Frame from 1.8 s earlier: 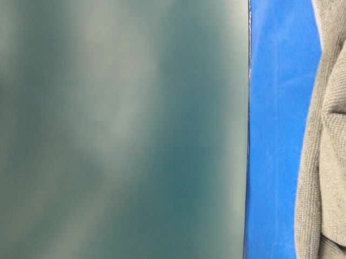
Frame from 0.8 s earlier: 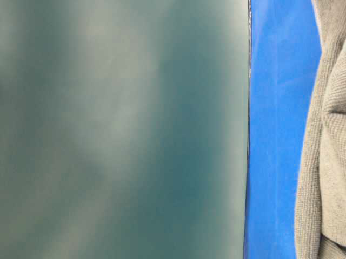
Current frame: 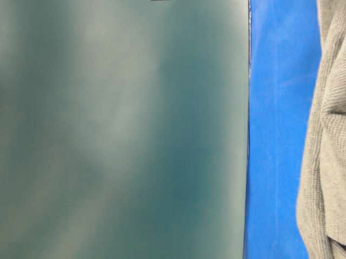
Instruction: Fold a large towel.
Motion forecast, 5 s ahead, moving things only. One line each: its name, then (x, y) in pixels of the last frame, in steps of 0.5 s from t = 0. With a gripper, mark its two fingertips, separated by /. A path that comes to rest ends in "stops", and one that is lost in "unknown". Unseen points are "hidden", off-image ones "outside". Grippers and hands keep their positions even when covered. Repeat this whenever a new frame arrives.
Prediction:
large grey-beige towel: (330, 146) (303, 124) (200, 121) (167, 126) (134, 130) (144, 129) (174, 129) (202, 129) (225, 129) (245, 129) (296, 129)
left gripper: outside outside outside outside outside outside outside outside (122, 245)/(124, 248) (138, 257)/(141, 258) outside

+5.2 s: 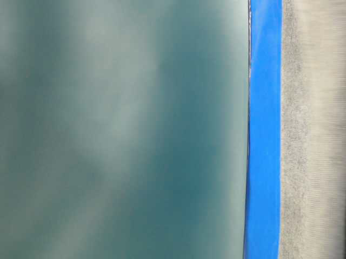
large grey-beige towel: (314, 129) (314, 129) (314, 129) (314, 129) (314, 129) (293, 130) (250, 132) (204, 141) (178, 100) (182, 45) (185, 19)
left gripper: outside outside outside (269, 255)/(289, 258) outside (209, 257)/(211, 258) (152, 256)/(155, 258) (48, 237)/(51, 243) (5, 154)/(8, 159) outside outside
right gripper: outside outside outside outside outside outside outside (95, 19)/(99, 17) (94, 71)/(98, 69) (100, 84)/(104, 82) (117, 45)/(120, 44)

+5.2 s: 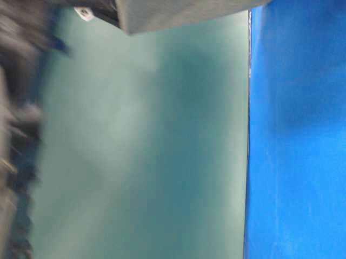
large grey-beige towel: (181, 11) (224, 40) (266, 69) (300, 94) (300, 97) (301, 100) (301, 100) (302, 101) (297, 101) (286, 100) (296, 105)
left gripper: outside outside outside (314, 175)/(323, 191) (205, 182)/(212, 190) (172, 177)/(177, 179) (239, 156)/(243, 159) (259, 150)/(262, 154) (244, 151)/(247, 154) (225, 156)/(227, 162) (257, 178)/(259, 188)
right gripper: (125, 31)/(129, 30) (149, 64)/(152, 61) (173, 96)/(176, 93) (188, 111)/(191, 108) (169, 56)/(172, 53) (187, 35)/(190, 31) (248, 60)/(251, 55) (259, 66)/(262, 61) (246, 60)/(249, 55) (221, 53)/(224, 49) (246, 26)/(249, 23)

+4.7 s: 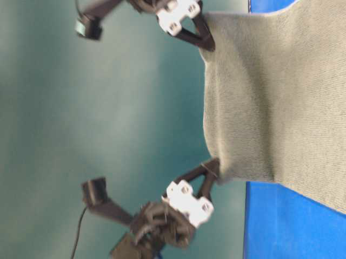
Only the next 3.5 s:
large grey-beige towel: (281, 100) (306, 109) (317, 109) (323, 106) stops
left gripper: (217, 159)/(219, 165) (283, 191)/(285, 203) (315, 205)/(316, 225) (337, 215)/(337, 244) (274, 237)/(276, 255) outside outside outside
right gripper: (211, 51)/(214, 46) (268, 10)/(272, 8) outside outside outside outside outside outside

